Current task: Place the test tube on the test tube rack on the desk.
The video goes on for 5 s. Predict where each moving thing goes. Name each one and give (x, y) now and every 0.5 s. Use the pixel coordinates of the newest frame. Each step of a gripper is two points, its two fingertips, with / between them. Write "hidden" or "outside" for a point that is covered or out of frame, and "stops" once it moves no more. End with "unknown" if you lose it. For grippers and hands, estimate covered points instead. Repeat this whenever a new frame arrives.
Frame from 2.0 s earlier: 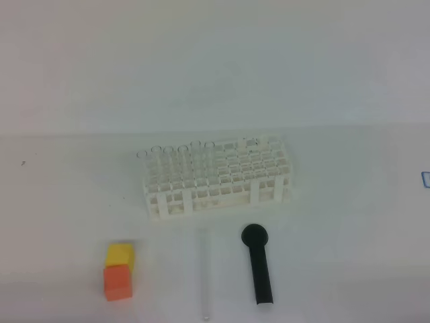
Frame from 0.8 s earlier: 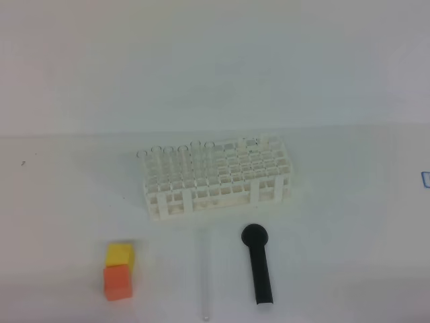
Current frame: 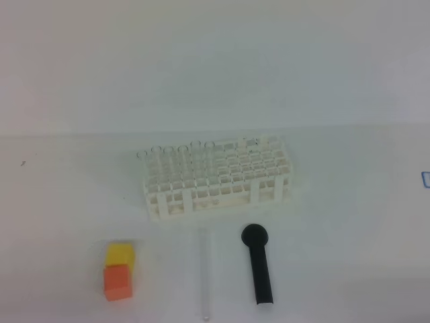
clear glass test tube: (205, 275) (205, 275) (205, 275) (205, 275) (205, 275) (205, 275) (205, 275) (205, 275) (205, 275) (204, 275) (213, 249)
left gripper: outside outside (44, 296)/(60, 308) (43, 225)/(56, 242) (52, 180)/(52, 196) (141, 259)/(152, 271) (193, 255)/(209, 259) (188, 289)/(216, 290) (191, 299)/(220, 299) (195, 306)/(213, 307) (205, 282)/(219, 285)

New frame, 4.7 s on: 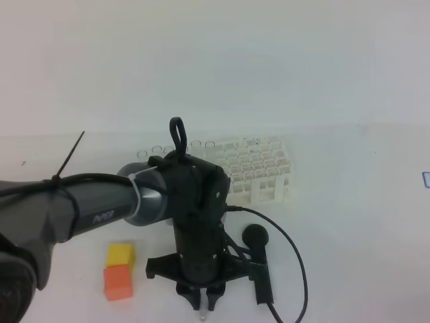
clear glass test tube: (204, 275) (219, 232) (235, 189) (259, 178) (295, 216) (313, 236) (316, 246) (315, 243) (314, 237) (315, 232) (322, 214)
left gripper: (197, 309)/(211, 310) (211, 265)/(224, 269) (225, 221)/(237, 228) (249, 211)/(260, 223) (290, 254)/(298, 272) (310, 277)/(316, 300) (311, 285)/(316, 309) (311, 283)/(316, 308) (313, 281)/(318, 306) (313, 280)/(320, 305) (306, 275)/(316, 298)
right gripper: outside outside outside outside (427, 316)/(421, 250) (388, 320)/(390, 267) (333, 283)/(351, 232) (295, 245)/(316, 206) (284, 233)/(299, 209) (285, 229)/(297, 208) (291, 213)/(304, 190)

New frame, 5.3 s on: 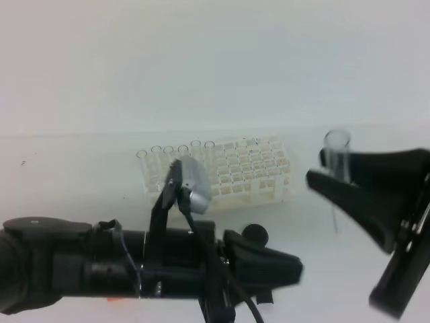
clear glass test tube: (339, 182) (373, 157) (373, 157) (369, 166) (365, 175) (358, 184) (344, 195) (329, 207) (323, 209) (347, 168) (319, 147)
left gripper: (293, 262)/(300, 271) (220, 209)/(225, 215) (220, 219)/(224, 225) (184, 230)/(189, 238) (147, 240)/(154, 250) (111, 254)/(120, 265) (76, 280)/(88, 289) (42, 305)/(56, 314) (46, 304)/(60, 312) (37, 290)/(47, 296) (37, 290)/(47, 296)
right gripper: (308, 178)/(322, 157) (345, 147)/(362, 131) (345, 147)/(362, 131) (341, 156)/(357, 139) (336, 165)/(352, 148) (330, 175)/(344, 158) (316, 186)/(329, 169) (302, 197)/(314, 181) (296, 200)/(310, 184) (320, 156)/(335, 142) (299, 132)/(315, 121)

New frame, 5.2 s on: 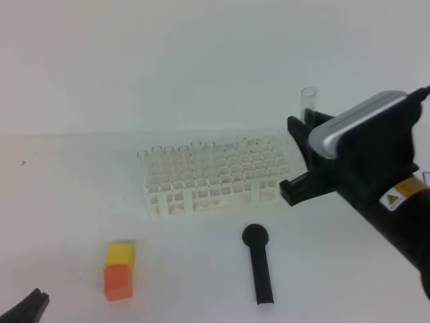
clear glass test tube: (308, 139) (252, 134) (230, 137) (230, 141) (226, 145) (226, 156) (226, 168) stops
right gripper: (290, 122)/(307, 113) (238, 117)/(253, 110) (218, 118)/(232, 113) (218, 122)/(232, 117) (215, 126)/(228, 121) (213, 130)/(229, 123) (214, 131)/(231, 123) (229, 101)/(239, 94) (282, 21)/(292, 15) outside outside

